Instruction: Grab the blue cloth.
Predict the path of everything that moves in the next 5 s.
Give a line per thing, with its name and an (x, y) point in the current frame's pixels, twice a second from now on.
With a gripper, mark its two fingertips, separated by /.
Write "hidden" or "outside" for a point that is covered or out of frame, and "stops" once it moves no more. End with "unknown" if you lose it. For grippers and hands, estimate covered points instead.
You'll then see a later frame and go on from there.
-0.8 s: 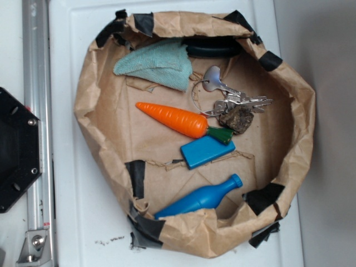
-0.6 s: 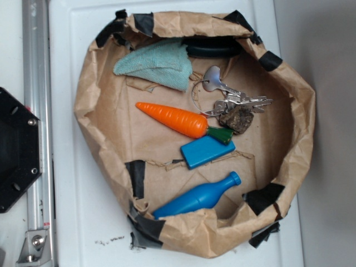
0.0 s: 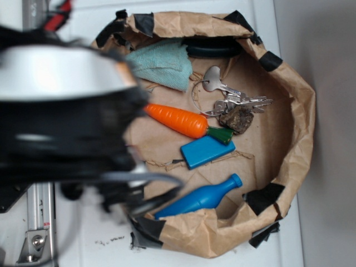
orange toy carrot: (185, 122) (185, 122) (185, 122) (188, 121) (199, 119) (202, 118) (202, 117) (206, 118) stops
blue plastic bottle: (195, 202) (195, 202) (195, 202) (195, 202) (195, 202) (195, 202) (194, 200) (194, 197) (193, 195) (189, 191) (187, 190)
brown paper bag: (195, 133) (195, 133) (195, 133) (195, 134) (196, 134) (198, 134) (200, 132) (208, 130) (206, 130) (201, 129) (200, 129)
black robot gripper: (114, 186)/(106, 95) (195, 154)/(177, 81) (177, 129)/(157, 68) (168, 110)/(147, 54) (167, 106)/(149, 50) (160, 105)/(142, 48) (154, 102)/(142, 49) (163, 88)/(155, 48) (163, 79)/(157, 51) (160, 72)/(156, 56) (158, 70)/(155, 57)

